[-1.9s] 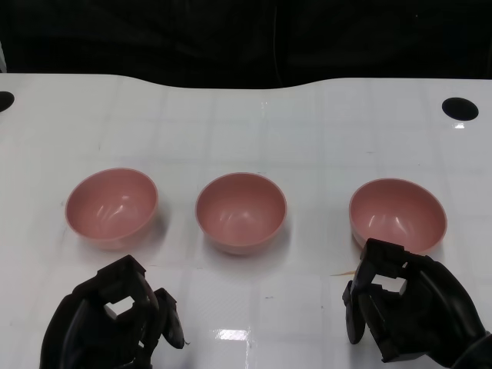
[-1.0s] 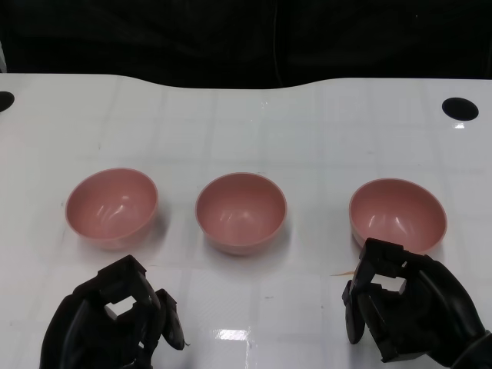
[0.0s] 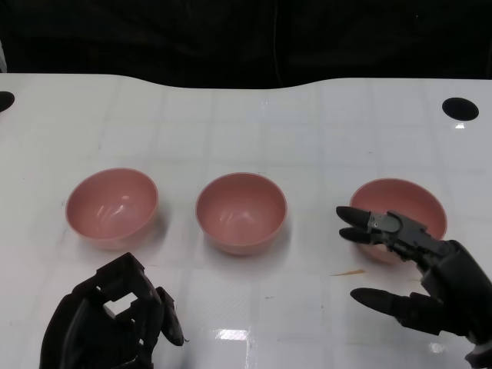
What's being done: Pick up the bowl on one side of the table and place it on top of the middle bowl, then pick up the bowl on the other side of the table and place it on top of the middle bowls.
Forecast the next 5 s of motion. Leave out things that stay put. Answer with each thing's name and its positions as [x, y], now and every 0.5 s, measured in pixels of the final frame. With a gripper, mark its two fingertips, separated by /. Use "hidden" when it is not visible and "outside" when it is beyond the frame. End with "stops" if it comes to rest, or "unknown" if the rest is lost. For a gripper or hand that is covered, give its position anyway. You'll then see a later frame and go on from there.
pink bowl: [397, 220] [397, 220] [397, 220] [397, 220] [396, 217] [388, 201] [354, 154] [272, 161] [239, 185] [234, 194] [231, 199]
left gripper: [158, 294]/[180, 344] [161, 294]/[182, 344] [164, 293]/[185, 344] [166, 293]/[186, 345] [167, 294]/[188, 346] [167, 290]/[189, 341] [168, 292]/[190, 344] [170, 291]/[192, 343] stops
right gripper: [351, 293]/[337, 210] [360, 288]/[349, 197] [374, 285]/[362, 190] [382, 283]/[361, 205] [374, 272]/[354, 213] [368, 246]/[360, 212] [332, 206]/[332, 177] [266, 217]/[261, 187] [242, 235]/[230, 207] [240, 244]/[219, 209] [240, 250]/[211, 207]

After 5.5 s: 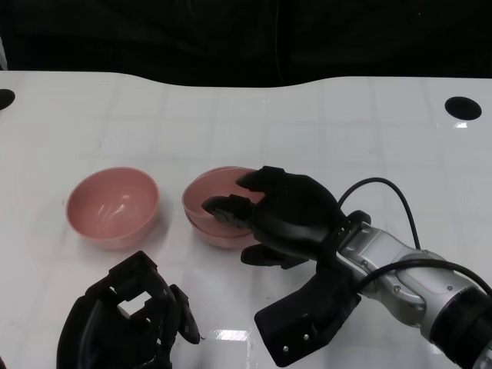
pink bowl: [112, 208] [112, 208] [112, 208] [112, 208] [112, 208] [112, 208] [112, 208] [112, 208] [112, 208] [108, 209] [95, 199]
left gripper: [174, 291]/[197, 342] [172, 290]/[195, 342] [170, 290]/[193, 341] [167, 286]/[189, 329] [165, 282]/[185, 317] [171, 281]/[170, 244] [152, 263]/[153, 180] [134, 258]/[134, 173] [132, 261]/[132, 195] [131, 257]/[135, 216] [128, 242]/[132, 209]
right gripper: [241, 257]/[202, 205] [241, 259]/[209, 198] [241, 261]/[217, 191] [287, 281]/[266, 239] [334, 302]/[315, 287] [363, 312]/[347, 314] [365, 310]/[350, 312] [362, 311]/[348, 312] [361, 311]/[348, 312] stops

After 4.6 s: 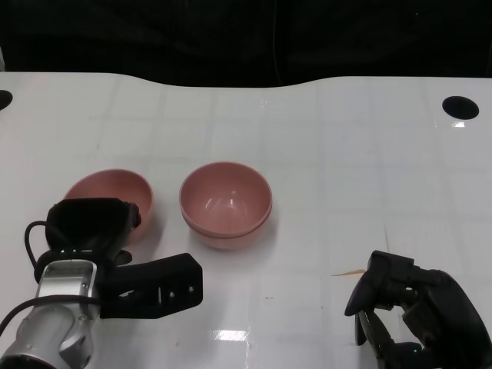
pink bowl: [225, 201] [225, 201] [225, 201] [225, 201] [225, 201] [223, 199] [216, 193] stops
pink bowl: [226, 208] [226, 208] [226, 208] [226, 208] [226, 208] [223, 206] [217, 201] stops
pink bowl: [107, 209] [92, 197] [121, 155] [155, 139] [197, 161] [220, 177] [214, 185] stops
left gripper: [131, 256]/[136, 220] [128, 238]/[131, 206] [155, 203]/[160, 173] [184, 191]/[190, 163] [216, 213]/[221, 189] [232, 230]/[239, 208] [224, 239]/[235, 215] [227, 246]/[240, 199] [231, 252]/[243, 184] [231, 233]/[249, 143] [223, 253]/[236, 155]
right gripper: [360, 312]/[345, 314] [360, 313]/[345, 315] [358, 312]/[343, 314] [357, 311]/[342, 313] [356, 311]/[342, 313] [356, 311]/[341, 314] [356, 311]/[341, 314] [356, 311]/[341, 314] [355, 311]/[340, 312] [350, 305]/[334, 306] [351, 305]/[334, 306]

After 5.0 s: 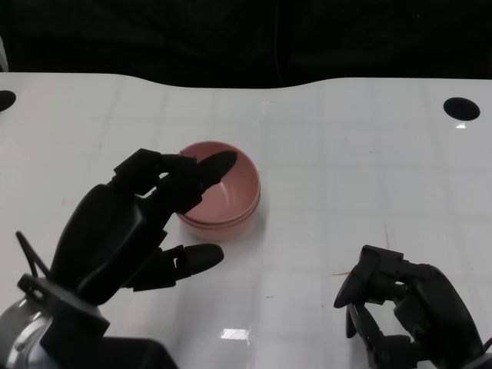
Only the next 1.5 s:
left gripper: [223, 253]/[236, 155] [180, 260]/[194, 229] [153, 293]/[172, 297] [152, 290]/[177, 336]

